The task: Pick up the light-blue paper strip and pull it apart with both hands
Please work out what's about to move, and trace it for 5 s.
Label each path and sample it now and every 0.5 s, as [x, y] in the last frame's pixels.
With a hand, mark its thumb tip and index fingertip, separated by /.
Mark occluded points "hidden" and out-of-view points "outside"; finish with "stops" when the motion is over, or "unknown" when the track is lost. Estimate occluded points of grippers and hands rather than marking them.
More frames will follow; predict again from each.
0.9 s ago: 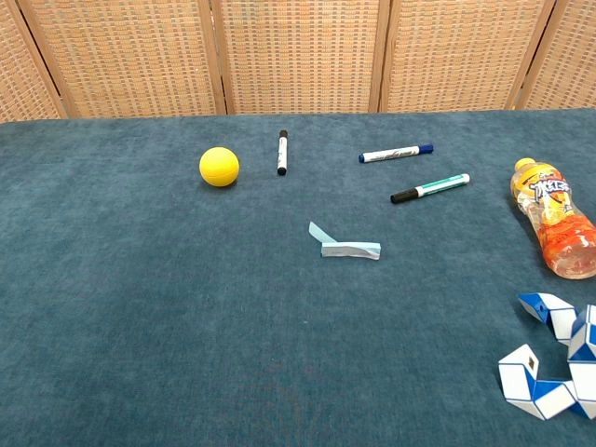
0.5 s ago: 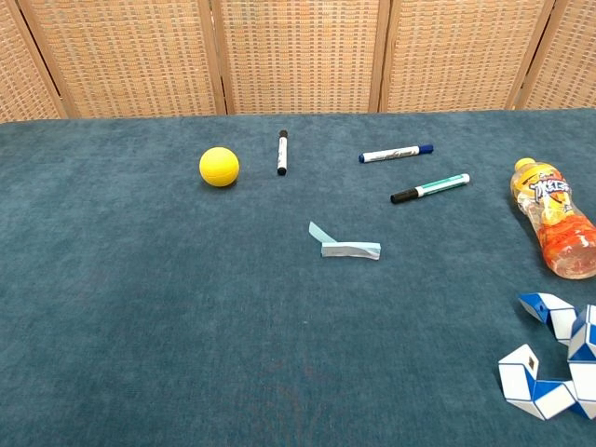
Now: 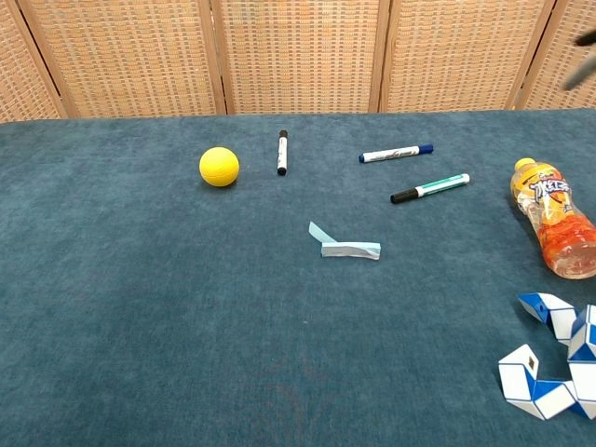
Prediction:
light-blue paper strip pad: [351, 250] [351, 250] [351, 250] [350, 250] [351, 250] [342, 230] [321, 188] [304, 167] [297, 161] stops
thin light-blue paper slip: [322, 235] [322, 235] [322, 235] [323, 234] [322, 239] [310, 221] [287, 178] [269, 157] [260, 152] stops
left robot hand: outside outside outside outside outside outside [57, 92]/[61, 0] [145, 116]/[159, 45] [220, 157]/[241, 110] [246, 150]/[253, 129] [252, 156]/[255, 145]
right robot hand: [564, 88]/[575, 43] [428, 182]/[421, 151] [364, 235]/[357, 214] [364, 253]/[357, 236] [365, 252]/[361, 241] [355, 229]/[352, 221] [336, 188]/[333, 179] [319, 166]/[316, 157] [312, 161]/[309, 152] stops

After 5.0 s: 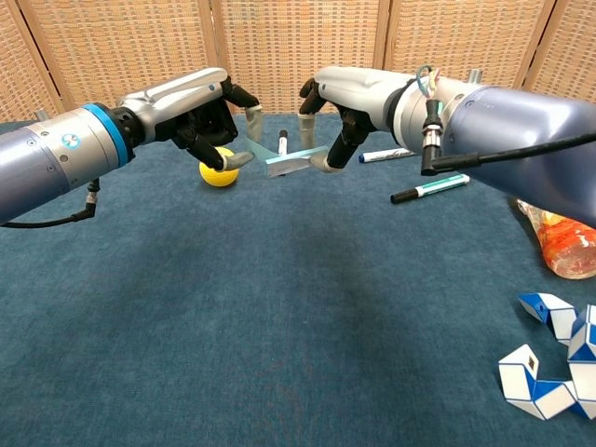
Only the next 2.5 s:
light-blue paper strip pad: [296, 161] [299, 161] [317, 159] [333, 176] [320, 206] [312, 224]
thin light-blue paper slip: [262, 152] [264, 154] [244, 157] [155, 148] [179, 182] [194, 203]
left robot hand: [252, 156]/[255, 145] [259, 149]/[263, 145] [230, 154]/[235, 147] [143, 144]/[144, 139] outside outside
right robot hand: [310, 159]/[307, 151] [314, 159]/[311, 150] [331, 157]/[328, 149] [346, 174]/[345, 166] [424, 152]/[406, 81] [470, 139]/[442, 31]

